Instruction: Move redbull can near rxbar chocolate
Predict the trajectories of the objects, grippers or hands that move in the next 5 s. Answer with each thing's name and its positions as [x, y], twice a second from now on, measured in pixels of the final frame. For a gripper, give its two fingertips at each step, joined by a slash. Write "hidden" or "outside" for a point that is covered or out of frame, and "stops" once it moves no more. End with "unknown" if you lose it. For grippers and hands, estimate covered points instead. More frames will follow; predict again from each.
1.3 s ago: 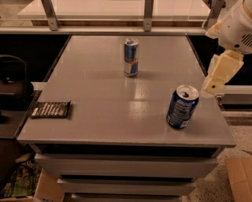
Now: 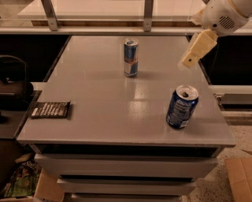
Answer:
robot gripper: [182, 66]/[191, 20] [169, 68]/[178, 27] [165, 70]/[173, 30] [163, 71]/[172, 33] [159, 76]/[167, 39] [154, 80]/[160, 45] [148, 81]/[154, 47] [144, 80]/[149, 46] [139, 76]/[143, 44] [135, 71]/[139, 43] [132, 67]/[137, 44]

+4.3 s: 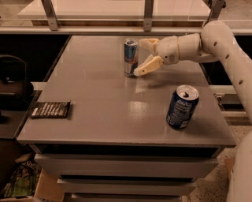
slim Red Bull can: [131, 58] [132, 56] [133, 55] [133, 52] [131, 46] [129, 41] [121, 35] [117, 37] [109, 39] [100, 44] [91, 49]
robot gripper: [135, 73]/[140, 42] [133, 69]/[138, 44] [131, 64]/[135, 45] [129, 60]/[133, 44] [127, 55]/[132, 38] [125, 50]/[130, 31] [118, 46]/[122, 26] [115, 47]/[119, 27] [107, 49]/[111, 30] [99, 55]/[102, 34] [90, 60]/[93, 39]

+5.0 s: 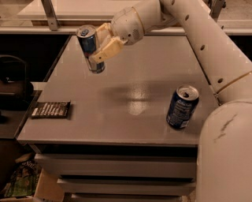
slim Red Bull can: [91, 49] [83, 56] [75, 61] [73, 66] [72, 70] [73, 73] [75, 76] [77, 77] stops
robot gripper: [90, 60]/[93, 39] [82, 67]/[85, 46] [75, 71]/[77, 51] [72, 76]/[74, 56] [72, 80]/[74, 60] [72, 83]/[75, 63] [74, 85]/[77, 66] [76, 85]/[79, 67] [76, 86]/[79, 68] [75, 86]/[78, 68] [83, 91]/[77, 63]

